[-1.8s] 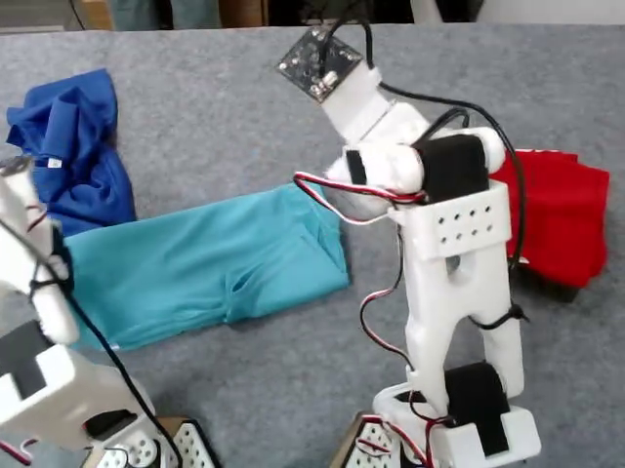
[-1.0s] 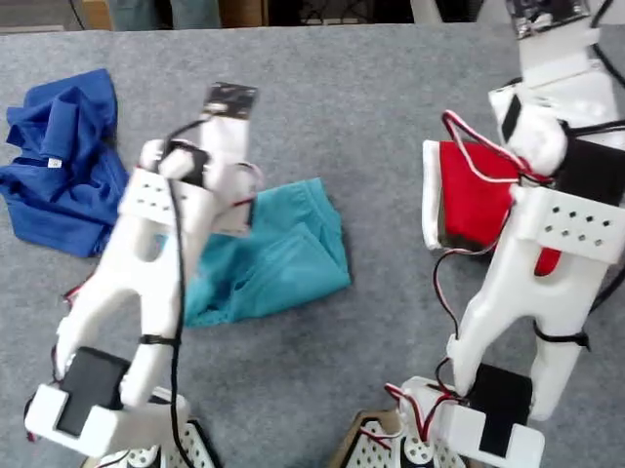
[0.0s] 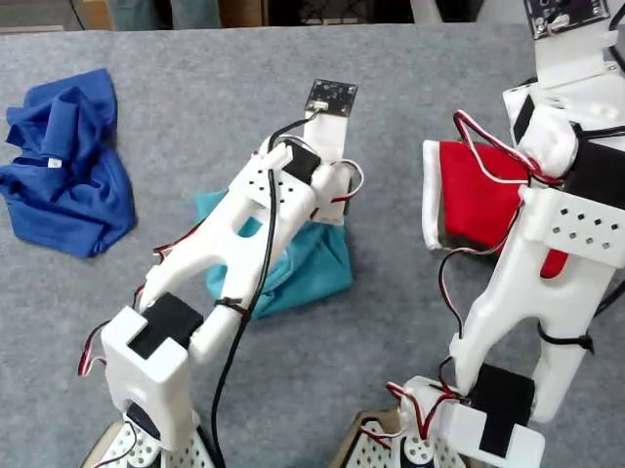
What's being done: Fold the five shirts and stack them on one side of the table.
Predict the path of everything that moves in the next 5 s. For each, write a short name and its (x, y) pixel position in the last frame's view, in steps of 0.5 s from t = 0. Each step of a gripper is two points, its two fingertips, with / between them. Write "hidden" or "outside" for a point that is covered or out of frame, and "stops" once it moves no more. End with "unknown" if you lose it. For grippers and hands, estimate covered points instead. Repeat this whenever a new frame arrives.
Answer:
left gripper: (320, 230)/(329, 232) (221, 215)/(230, 214) (158, 215)/(167, 212) (152, 230)/(161, 226) (152, 230)/(161, 226) (152, 230)/(161, 226) (152, 230)/(161, 226) (146, 231)/(155, 227) stops
right gripper: (529, 158)/(537, 156) (404, 192)/(411, 188) (312, 226)/(320, 221) (308, 258)/(316, 253) (322, 260)/(330, 256) (285, 220)/(292, 216) (273, 176)/(281, 173) (266, 200)/(274, 196) (295, 242)/(303, 238) (330, 273)/(338, 268) (345, 246)/(353, 241)

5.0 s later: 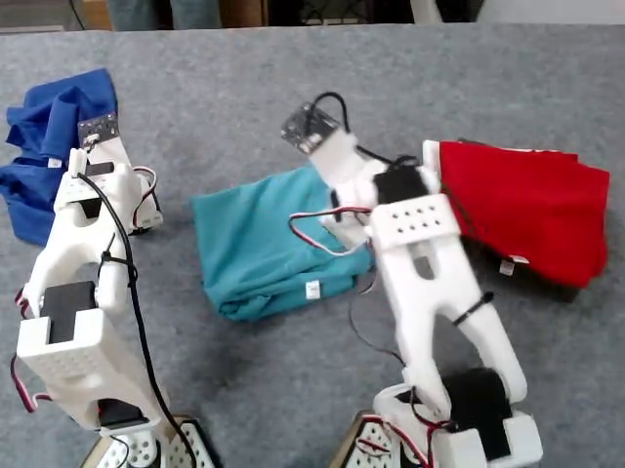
teal shirt: (278, 244) (278, 244) (292, 249) (297, 251) (297, 251) (297, 251) (292, 249) (281, 246) (274, 245) stops
left gripper: (146, 231)/(155, 227) (146, 231)/(155, 227) (141, 226)/(150, 223) (177, 226)/(186, 223) (218, 244)/(227, 242) (203, 228)/(212, 225) (234, 234)/(243, 232) (210, 226)/(219, 224) (185, 219)/(193, 216) (158, 214)/(167, 211) (137, 210)/(146, 207)
right gripper: (345, 246)/(353, 241) (332, 262)/(340, 257) (361, 252)/(368, 247) (386, 254)/(394, 249) (399, 280)/(407, 275) (404, 286)/(412, 281) (398, 279)/(408, 278) (357, 276)/(370, 282) (330, 271)/(346, 283) (325, 264)/(341, 282) (319, 258)/(336, 281)

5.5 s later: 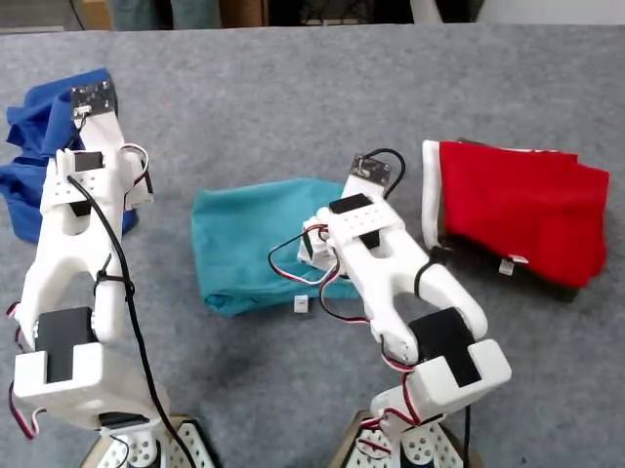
teal shirt: (274, 245) (274, 245) (272, 245) (272, 245) (272, 245) (273, 245) (272, 228) (269, 232) (265, 235) stops
left gripper: (137, 210)/(146, 207) (144, 209)/(156, 204) (178, 205)/(206, 192) (192, 217)/(221, 210) (206, 220)/(225, 217) (217, 214)/(226, 214) (221, 182)/(229, 182) (213, 190)/(222, 190) (199, 203)/(218, 203) (195, 198)/(229, 200) (183, 192)/(215, 195)
right gripper: (308, 256)/(332, 282) (314, 259)/(333, 275) (316, 258)/(345, 275) (316, 258)/(345, 275) (316, 258)/(345, 275) (317, 255)/(346, 271) (315, 237)/(346, 250) (312, 246)/(341, 263) (308, 248)/(321, 268) (306, 242)/(317, 259) (282, 241)/(296, 256)

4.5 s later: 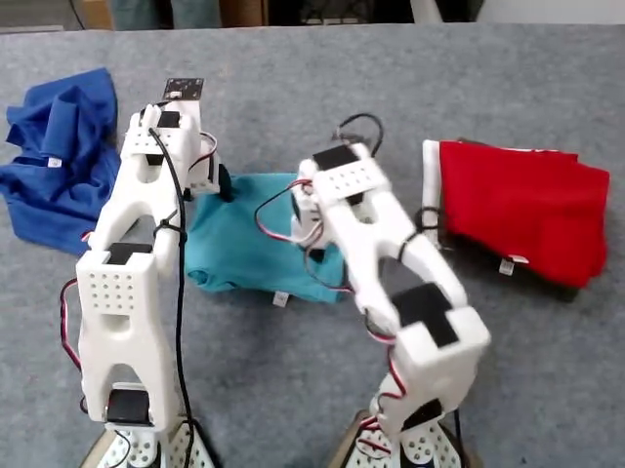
teal shirt: (264, 235) (262, 234) (262, 234) (261, 233) (257, 231) (263, 227) (282, 219) (355, 192) (429, 177) (504, 182) (523, 193)
left gripper: (195, 198)/(229, 200) (183, 192)/(215, 195) (183, 192)/(214, 195) (183, 192)/(214, 195) (183, 192)/(214, 195) (195, 192)/(214, 194) (200, 185)/(212, 186) (177, 154)/(199, 148) (162, 137)/(188, 131) (156, 142)/(181, 143) (120, 160)/(143, 161)
right gripper: (306, 242)/(317, 259) (282, 241)/(296, 256) (254, 244)/(270, 261) (255, 247)/(278, 263) (268, 244)/(295, 255) (279, 233)/(306, 246) (300, 217)/(327, 230) (362, 178)/(384, 188) (438, 159)/(457, 169) (534, 172)/(551, 183) (552, 190)/(567, 202)

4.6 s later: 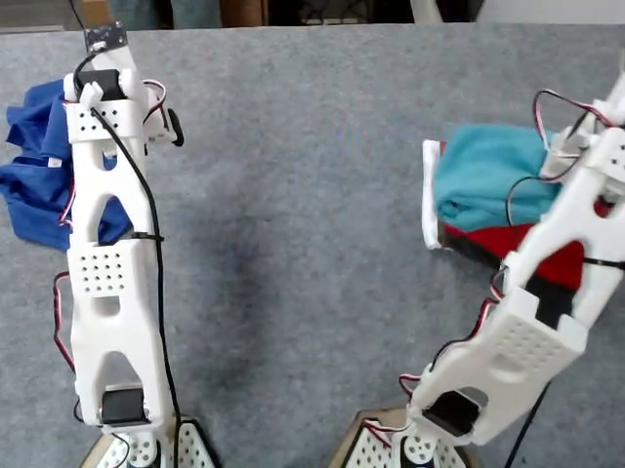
teal shirt: (520, 183) (524, 196) (528, 208) (532, 220) stops
royal blue shirt: (68, 166) (69, 165) (70, 165) (70, 165) (72, 164) (107, 181) (143, 198) (189, 246) (193, 256) stops
left gripper: (154, 143)/(180, 145) (111, 164)/(134, 165) (68, 185)/(88, 184) (25, 206)/(42, 204) (41, 215)/(50, 210) (101, 245)/(111, 240) (161, 275)/(173, 271) (143, 297)/(179, 266) (114, 276)/(159, 249) (135, 267)/(173, 264) (170, 272)/(204, 282)
right gripper: (553, 175)/(570, 186) (552, 193)/(566, 206) (552, 212)/(563, 227) (552, 231)/(559, 247) (561, 160)/(577, 179) (518, 138)/(533, 156) (475, 116)/(489, 134) (413, 127)/(430, 143) (338, 157)/(359, 167) (333, 166)/(355, 168) (372, 152)/(391, 148)

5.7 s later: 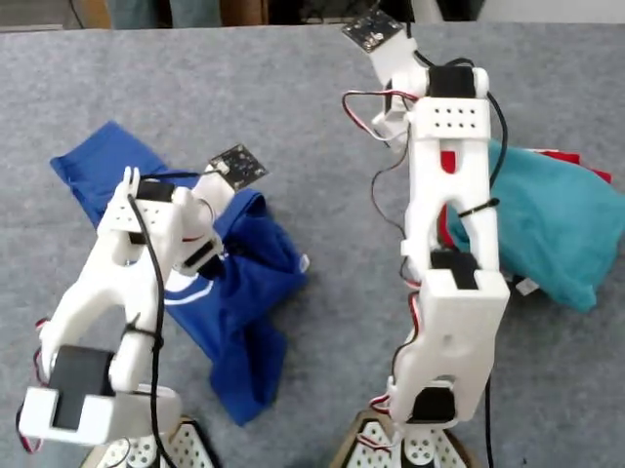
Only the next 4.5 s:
royal blue shirt: (193, 256) (193, 256) (193, 253) (191, 250) (188, 250) (185, 249) (175, 249) (162, 249) (152, 249) (146, 250)
left gripper: (183, 268)/(215, 277) (186, 266)/(215, 277) (186, 254)/(203, 260) (179, 244)/(190, 246) (164, 234)/(174, 234) (148, 223)/(159, 223) (125, 220)/(135, 219) (97, 222)/(107, 219) (79, 239)/(89, 237) (68, 253)/(78, 251)
right gripper: (390, 146)/(408, 140) (390, 146)/(408, 140) (390, 146)/(408, 140) (377, 163)/(396, 157) (346, 206)/(365, 197) (314, 248)/(335, 237) (301, 254)/(320, 242) (300, 235)/(317, 224) (236, 254)/(254, 243) (211, 285)/(229, 277)

